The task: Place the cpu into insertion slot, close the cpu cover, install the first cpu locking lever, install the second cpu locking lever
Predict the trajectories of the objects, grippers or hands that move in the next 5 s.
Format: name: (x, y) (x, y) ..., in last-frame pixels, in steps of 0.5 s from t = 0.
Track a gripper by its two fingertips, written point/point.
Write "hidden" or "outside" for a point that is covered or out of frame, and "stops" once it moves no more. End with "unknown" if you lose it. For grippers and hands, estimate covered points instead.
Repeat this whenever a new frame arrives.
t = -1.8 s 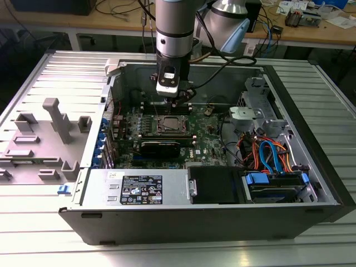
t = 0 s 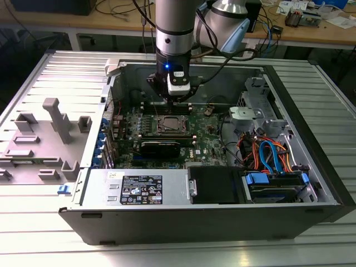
gripper: (171, 109)/(171, 109) (171, 109)/(171, 109) (171, 109)/(170, 109) (171, 109)/(170, 109) (171, 109)/(170, 109) (171, 109)/(170, 109) (171, 109)/(170, 109) (170, 109)/(170, 109) (169, 109)/(169, 109) (164, 109)/(164, 109) (161, 109)/(161, 109)

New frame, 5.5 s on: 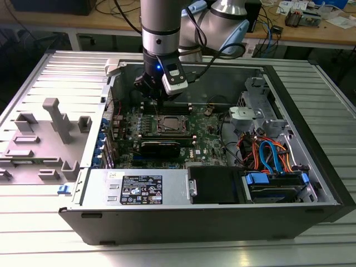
gripper: (161, 109)/(160, 109) (160, 109)/(160, 109) (160, 109)/(160, 109) (160, 109)/(160, 109) (159, 109)/(159, 109) (156, 109)/(156, 109) (154, 107)/(154, 107) (152, 107)/(152, 107) (149, 107)/(149, 107) (148, 106)/(148, 106) (148, 104)/(148, 104)

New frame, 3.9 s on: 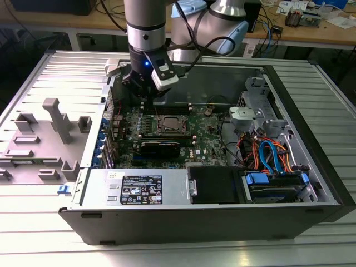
gripper: (150, 107)/(150, 107) (148, 106)/(148, 106) (148, 104)/(148, 104) (148, 102)/(148, 102) (149, 100)/(148, 100) (152, 101)/(152, 101) (154, 101)/(153, 101) stops

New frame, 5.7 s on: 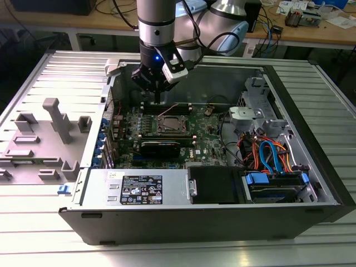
gripper: (157, 101)/(157, 101) (158, 101)/(158, 101) (158, 101)/(158, 101) (158, 101)/(158, 101) (159, 102)/(159, 102) (160, 102)/(160, 102) (163, 103)/(162, 103) (164, 104)/(164, 104) (166, 104)/(166, 104) stops

